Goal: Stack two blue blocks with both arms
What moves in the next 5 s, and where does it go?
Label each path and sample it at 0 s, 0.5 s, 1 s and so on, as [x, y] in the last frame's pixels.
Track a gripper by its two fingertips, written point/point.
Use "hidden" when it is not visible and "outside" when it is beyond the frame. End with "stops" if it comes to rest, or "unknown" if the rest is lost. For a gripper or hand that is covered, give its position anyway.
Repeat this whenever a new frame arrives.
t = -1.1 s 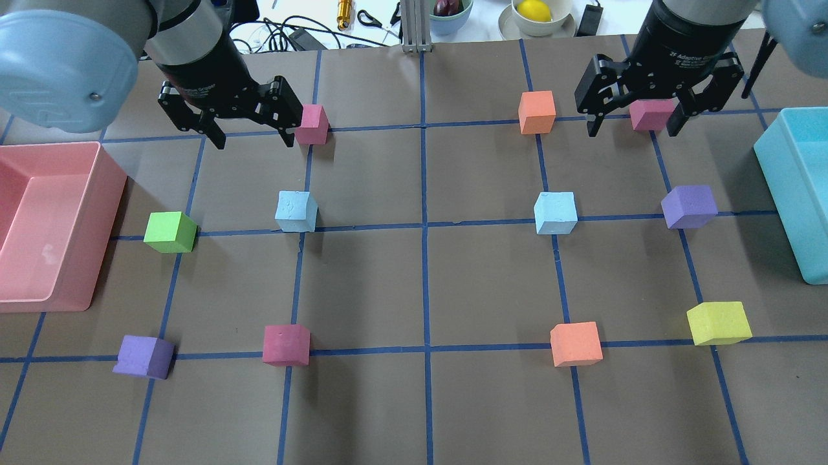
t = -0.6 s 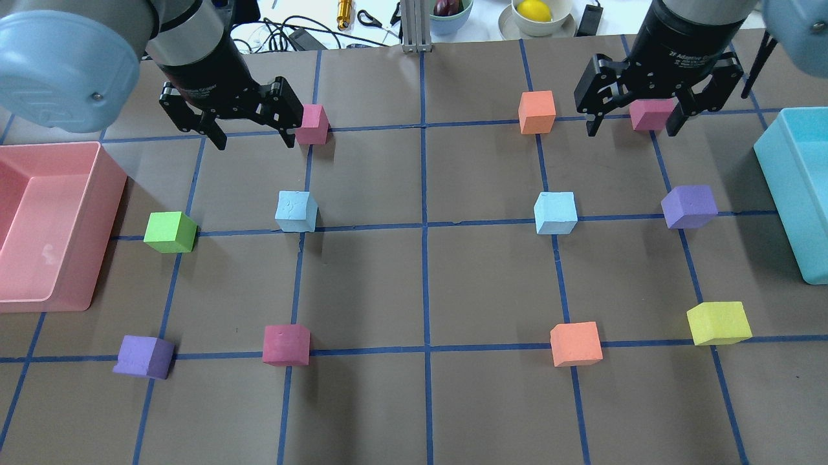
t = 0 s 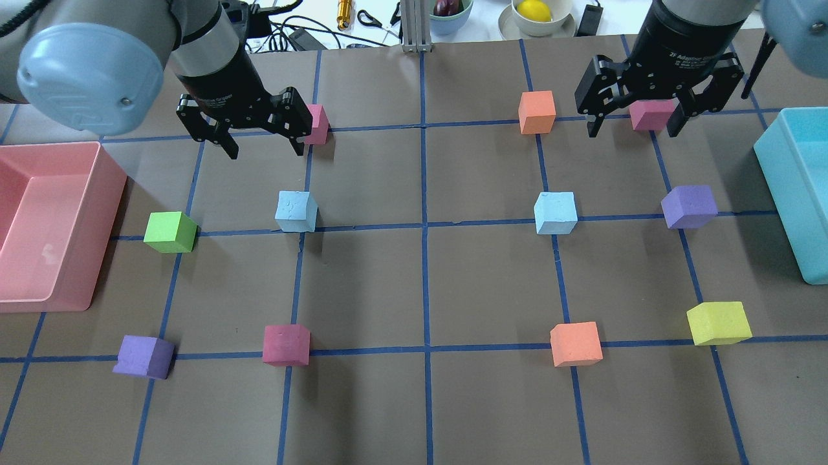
light blue block: [296, 212] [296, 212] [296, 212] [296, 212] [296, 212] [296, 212] [299, 212] [300, 210] [295, 194] [290, 178] [287, 166]
light blue block: [555, 213] [555, 213] [555, 213] [555, 213] [555, 213] [555, 213] [556, 210] [547, 194] [498, 200] [449, 206] [424, 214]
robot's left gripper: [241, 156]/[300, 153] [266, 181]/[318, 179] [264, 200]/[312, 200] [272, 204]/[317, 204] [277, 203]/[321, 204] [278, 205]/[322, 206] [284, 208]/[318, 209] [289, 206]/[313, 207] [285, 193]/[308, 193] [277, 174]/[301, 174] [277, 163]/[302, 163]
robot's right gripper: [593, 132]/[666, 132] [586, 143]/[656, 143] [565, 155]/[623, 155] [548, 166]/[599, 166] [541, 200]/[588, 201] [538, 214]/[585, 215] [542, 212]/[576, 213] [531, 193]/[560, 193] [459, 185]/[488, 187] [416, 203]/[444, 205] [413, 213]/[440, 215]

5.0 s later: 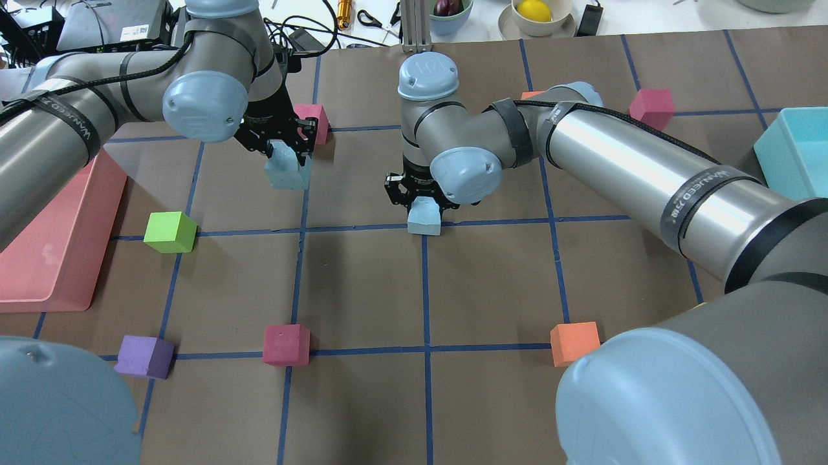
light blue block: [287, 165] [287, 161] [292, 161] [319, 168] [353, 179] [381, 188] [410, 197] [422, 203] stops
robot's left gripper: [277, 163]/[302, 163] [276, 159]/[301, 159] [277, 158]/[303, 158] [304, 164]/[330, 163] [359, 179]/[385, 177] [405, 194]/[430, 191] [409, 197]/[434, 194] [409, 202]/[433, 199] [407, 203]/[435, 200] [376, 178]/[427, 172] [278, 135]/[336, 134]
robot's right gripper: [413, 213]/[440, 216] [411, 216]/[439, 218] [403, 211]/[448, 215] [421, 172]/[469, 176] [486, 143]/[541, 143] [526, 159]/[585, 157] [536, 166]/[598, 165] [564, 153]/[628, 151] [588, 146]/[656, 143] [589, 156]/[658, 155] [588, 168]/[658, 168]

